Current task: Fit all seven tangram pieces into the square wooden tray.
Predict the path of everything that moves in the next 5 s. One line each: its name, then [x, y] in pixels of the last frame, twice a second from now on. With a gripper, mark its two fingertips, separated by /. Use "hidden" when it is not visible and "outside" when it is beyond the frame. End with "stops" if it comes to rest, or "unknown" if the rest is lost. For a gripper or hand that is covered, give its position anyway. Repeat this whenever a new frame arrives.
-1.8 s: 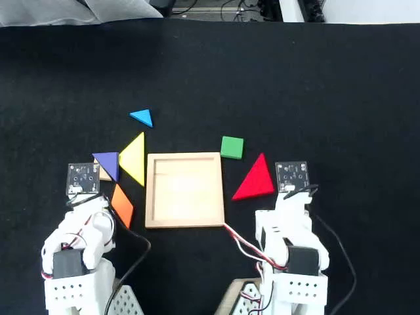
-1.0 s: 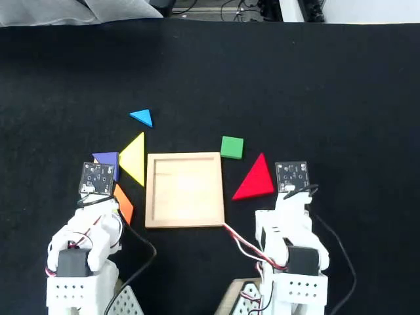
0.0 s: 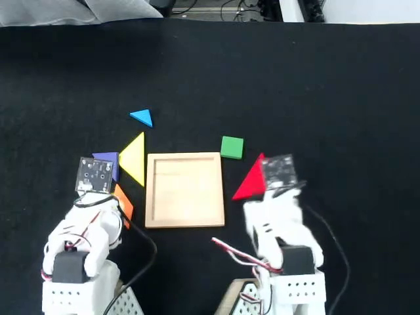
purple triangle: [109, 163] [109, 163] [109, 163] [109, 163] [109, 163] hidden [109, 163] hidden [100, 162] stops
left gripper: [98, 211]/[106, 213] [115, 190]/[134, 196] [131, 170]/[163, 179] [108, 160]/[137, 166] [86, 158]/[111, 158] [108, 166]/[134, 163] [114, 169]/[142, 163] [108, 165]/[139, 157] [106, 159]/[141, 151] [108, 159]/[148, 153] [107, 157]/[148, 156]
right gripper: [272, 210]/[279, 209] [301, 214]/[307, 216] [329, 219]/[336, 222] [326, 213]/[333, 216] [317, 207]/[324, 209] [309, 207]/[316, 208] [301, 207]/[308, 208] [297, 208]/[303, 208] [289, 209]/[296, 208] stops

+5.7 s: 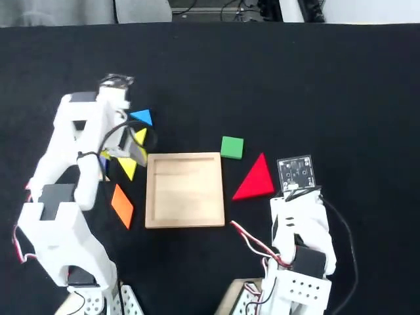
large yellow triangle: [129, 153] [130, 153] [129, 153] [129, 152] [129, 152] [128, 152] [127, 151] [123, 146] [129, 149] [172, 181] [184, 200]
left gripper: [104, 155]/[146, 163] [109, 146]/[153, 151] [100, 148]/[144, 154] [102, 145]/[145, 153] [104, 146]/[146, 154] [104, 145]/[146, 152] [104, 144]/[144, 150] [104, 138]/[138, 148] [115, 138]/[141, 153] [169, 167]/[178, 192] [183, 182]/[189, 210]
right gripper: [287, 209]/[294, 208] [287, 209]/[294, 208] [287, 209]/[294, 208] [287, 209]/[294, 208] [287, 209]/[294, 208] [287, 209]/[294, 208] [287, 209]/[294, 208] [287, 209]/[294, 208] [291, 209]/[298, 208] [310, 209]/[317, 210] [315, 209]/[321, 211]

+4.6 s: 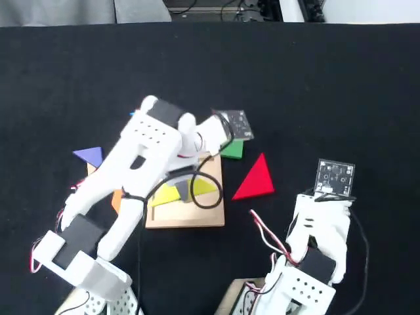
large yellow triangle: [181, 188] [185, 203] [184, 207] [185, 207] [185, 208] [186, 209] [188, 211] stops
left gripper: [180, 173]/[185, 200] [184, 184]/[190, 213] [183, 188]/[185, 219] [174, 184]/[178, 209] [164, 179]/[171, 199] [159, 179]/[166, 194] [160, 171]/[170, 184] [113, 161]/[133, 165] [72, 177]/[101, 173] [81, 201]/[108, 198] [83, 201]/[110, 198]
right gripper: [314, 209]/[321, 211] [315, 209]/[322, 211] [315, 209]/[322, 211] [314, 209]/[321, 211] [314, 209]/[320, 211] [313, 209]/[319, 211] [312, 209]/[319, 211] [310, 209]/[317, 210] [303, 209]/[309, 209] [294, 196]/[302, 195] [283, 175]/[297, 175]

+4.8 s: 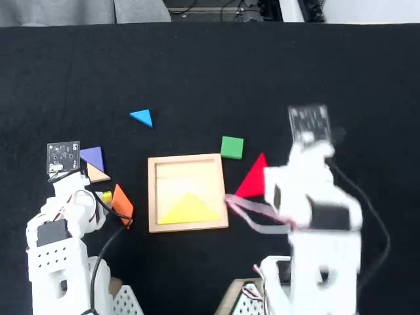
large red triangle: [256, 181] [256, 181] [256, 181] [255, 181] [254, 179] [253, 178] [252, 178] [252, 178] [253, 177] [234, 174] [202, 169]
right gripper: [293, 179]/[304, 177] [267, 169]/[286, 171] [249, 167]/[275, 172] [248, 172]/[273, 179] [249, 169]/[272, 178] [249, 169]/[271, 178] [245, 171]/[270, 180] [245, 172]/[270, 181] [246, 171]/[269, 181] [227, 170]/[249, 176] [193, 169]/[217, 168]

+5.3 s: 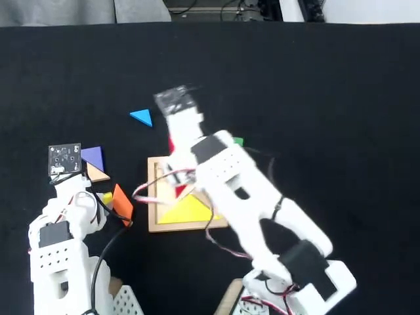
large yellow triangle: [189, 211] [189, 211] [189, 211] [189, 211] [189, 211] [189, 211] [188, 211] [186, 214] [183, 219] stops
large red triangle: [183, 165] [167, 186] [166, 188] [171, 190] [170, 191] [169, 191] [167, 191] [164, 195] [161, 201] stops
square wooden tray: [187, 193] [187, 193] [187, 193] [187, 193] [187, 193] [187, 193] [187, 193] [185, 195] [183, 200] stops
right gripper: [173, 168]/[197, 163] [156, 190]/[179, 181] [155, 192]/[178, 184] [159, 192]/[182, 184] [168, 194]/[183, 186] [175, 194]/[185, 186] [179, 186]/[188, 180] [180, 187]/[188, 182] [181, 194]/[189, 188] [187, 188]/[195, 183] [195, 181]/[203, 177]

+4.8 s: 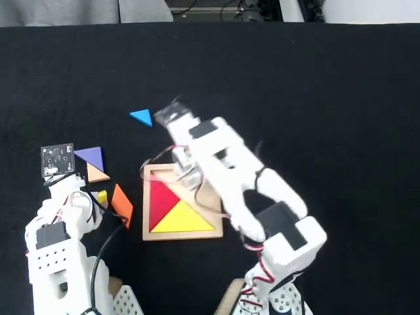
large yellow triangle: [182, 220] [182, 220] [182, 220] [182, 220] [184, 218] [189, 211] [191, 208] stops
large red triangle: [161, 202] [161, 202] [161, 202] [160, 201] [162, 200] [167, 193] [170, 190] stops
square wooden tray: [182, 201] [182, 201] [182, 201] [182, 201] [184, 199] [189, 193] [191, 190] stops
left gripper: [79, 202]/[105, 196] [79, 202]/[105, 196] [79, 202]/[105, 196] [79, 202]/[105, 196] [79, 202]/[105, 196] [79, 202]/[105, 196] [79, 186]/[108, 181] [80, 159]/[114, 156] [81, 133]/[119, 132] [105, 95]/[131, 87] [123, 100]/[143, 96]
right gripper: [190, 184]/[198, 179] [201, 177]/[209, 173] [210, 171]/[218, 168] [211, 170]/[219, 167] [213, 168]/[221, 165] [219, 162]/[227, 161] [234, 157]/[243, 157] [257, 153]/[265, 154] [279, 148]/[287, 150] stops

